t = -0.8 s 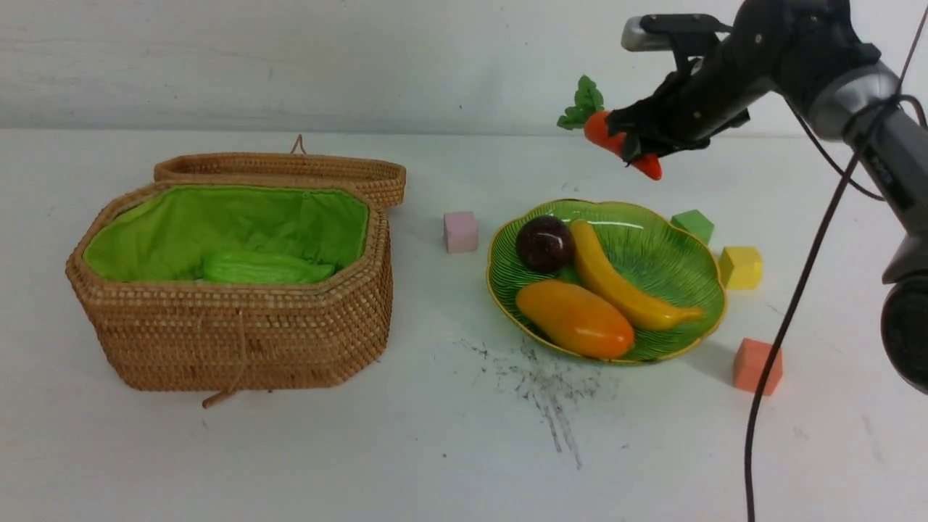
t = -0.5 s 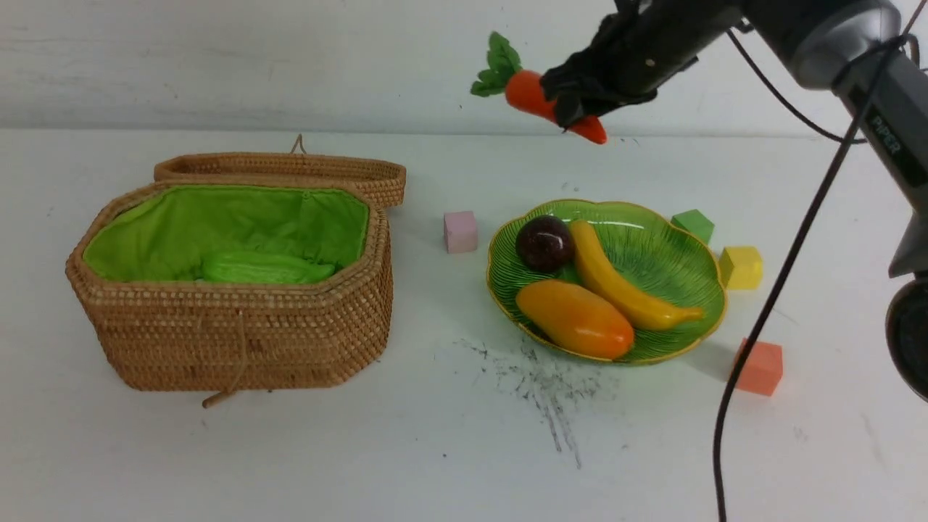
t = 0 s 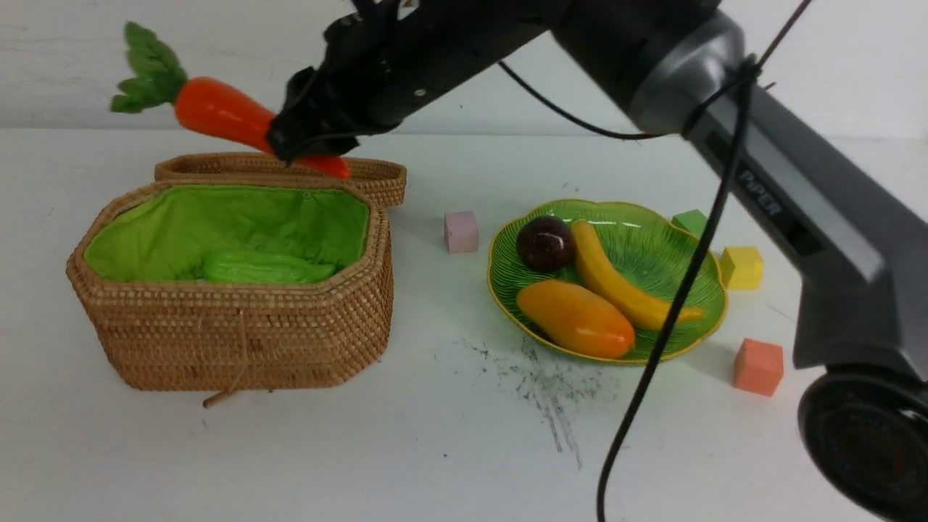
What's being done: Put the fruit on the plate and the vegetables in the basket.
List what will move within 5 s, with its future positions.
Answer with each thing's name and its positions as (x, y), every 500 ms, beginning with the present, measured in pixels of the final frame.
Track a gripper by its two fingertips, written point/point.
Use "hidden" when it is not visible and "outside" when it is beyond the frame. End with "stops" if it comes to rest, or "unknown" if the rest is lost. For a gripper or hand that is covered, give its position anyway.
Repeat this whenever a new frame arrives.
orange carrot with green leaves: (225, 110) (196, 158) (218, 204) (240, 250) (249, 268) stops
robot's right gripper: (274, 141)/(298, 126) (239, 191)/(267, 171) (272, 127)/(332, 93) (641, 17)/(642, 17) outside outside outside outside stops

